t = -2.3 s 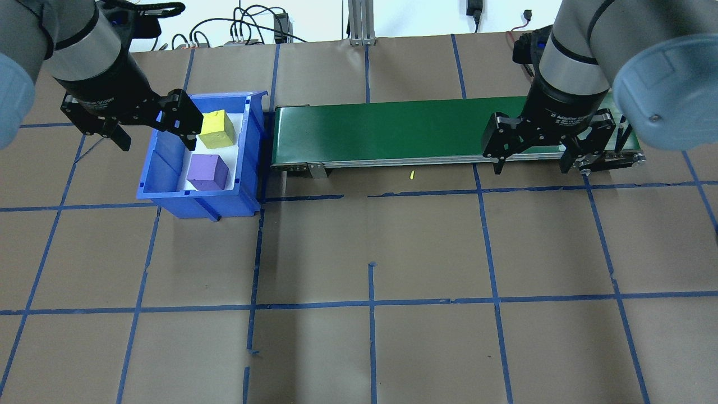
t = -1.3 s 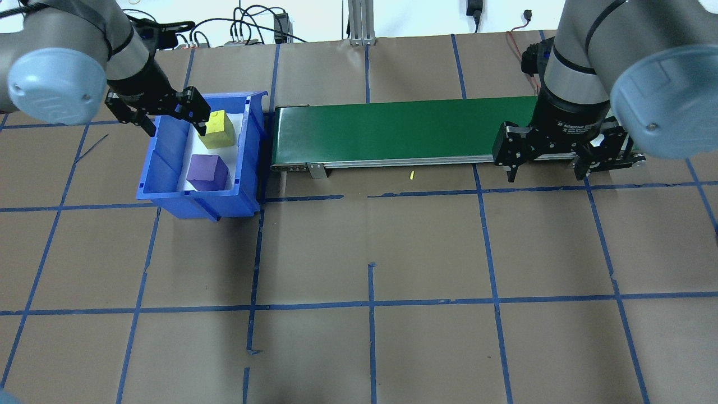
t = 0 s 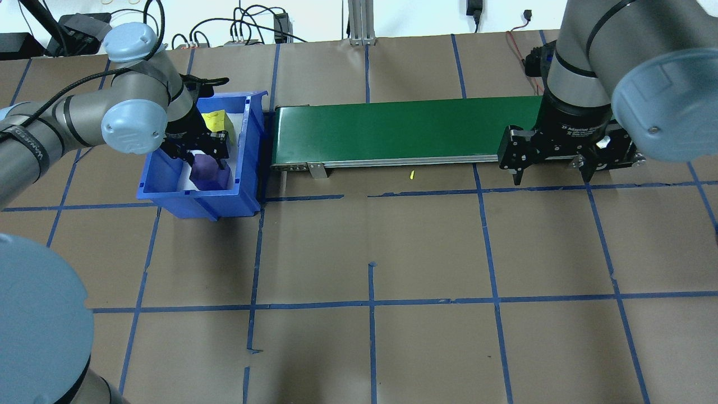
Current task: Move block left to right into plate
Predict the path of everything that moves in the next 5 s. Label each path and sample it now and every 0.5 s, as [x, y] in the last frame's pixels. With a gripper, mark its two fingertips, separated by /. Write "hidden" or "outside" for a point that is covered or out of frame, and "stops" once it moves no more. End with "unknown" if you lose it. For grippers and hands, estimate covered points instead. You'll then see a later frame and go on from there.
purple block: [209, 173] [194, 142] [229, 114] [270, 110] [303, 114] [319, 116] [333, 116] [347, 115] [362, 114] [376, 114] [390, 113]
robot's left gripper: [202, 166]/[215, 166] [186, 134]/[201, 134] [216, 102]/[232, 101] [272, 100]/[296, 98] [280, 108]/[318, 105] [265, 84]/[308, 80] [211, 82]/[253, 76] [194, 106]/[233, 98] [192, 123]/[228, 115] [206, 128]/[224, 125] [202, 119]/[217, 117]
robot's right gripper: [518, 180]/[583, 178] [519, 181]/[583, 179] [519, 183]/[583, 181] [518, 187]/[583, 184] [520, 185]/[584, 182] [503, 153]/[563, 153] [456, 105]/[502, 110] [433, 101]/[475, 109] [429, 106]/[470, 114] stops

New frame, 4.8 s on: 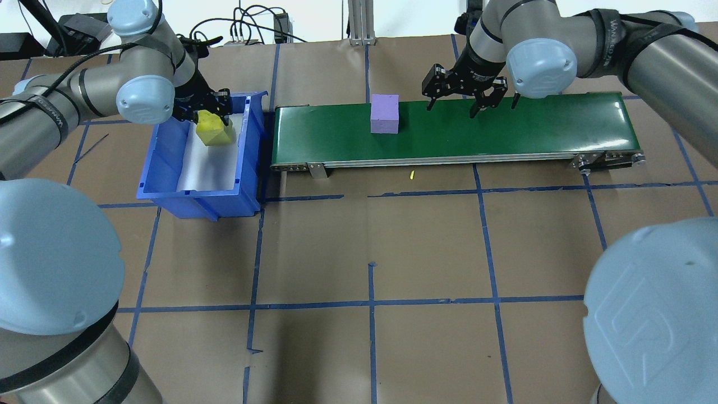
purple block: [385, 113] [399, 113] [413, 113] [426, 112] [440, 112] [455, 111] [524, 97] [573, 85] hidden hidden hidden
yellow block: [214, 127] [198, 111] [226, 112] [274, 120] [299, 120] [304, 118] [306, 121] [308, 123] [310, 123] [326, 123] [340, 123]
robot's left gripper: [206, 124]/[221, 123] [190, 107]/[206, 105] [215, 101]/[233, 100] [272, 118]/[289, 117] [293, 118]/[309, 116] [297, 116]/[314, 114] [298, 118]/[316, 116] [287, 118]/[324, 116] [282, 116]/[322, 113] [237, 108]/[284, 102] [172, 127]/[228, 120]
robot's right gripper: [429, 107]/[470, 115] [428, 107]/[468, 115] [425, 108]/[465, 116] [425, 109]/[464, 117] [423, 105]/[462, 113] [438, 112]/[462, 113] [497, 102]/[517, 93] [679, 98]/[700, 79] outside outside outside

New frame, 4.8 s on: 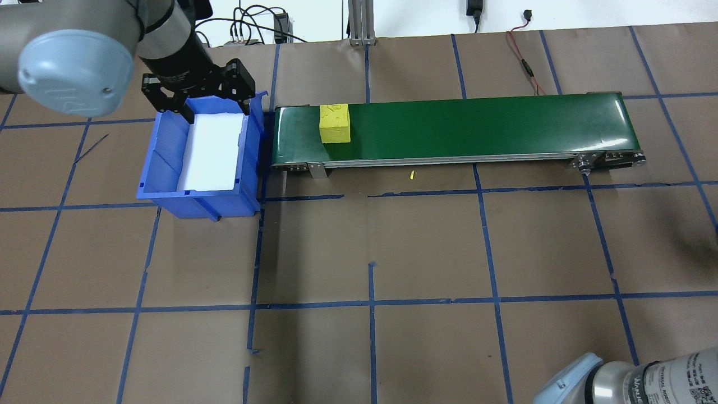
yellow block: [335, 123] [350, 123] [365, 122] [379, 122] [393, 121] [407, 120] [422, 120] [438, 119] [453, 119] [467, 119] [499, 113]
robot's left gripper: [190, 120]/[242, 113] [141, 138]/[204, 133] [141, 139]/[204, 133] [138, 136]/[201, 131] [136, 134]/[198, 131] stops
robot's right gripper: outside outside [592, 132]/[637, 122] [505, 94]/[548, 96] [476, 96]/[515, 105] [463, 97]/[501, 110] [459, 99]/[496, 112] [450, 101]/[486, 117] [449, 102]/[484, 119] [455, 114]/[470, 121] [488, 116]/[501, 117]

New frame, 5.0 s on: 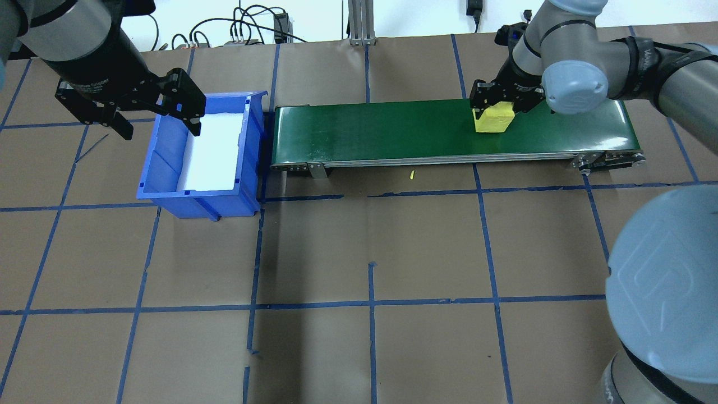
yellow block: [495, 114] [567, 90] hidden hidden hidden hidden hidden hidden hidden hidden hidden
robot's right gripper: [485, 117]/[498, 118] [556, 93]/[569, 88] [635, 63]/[648, 55] [713, 133]/outside outside outside outside outside outside outside [597, 146]/[650, 147]

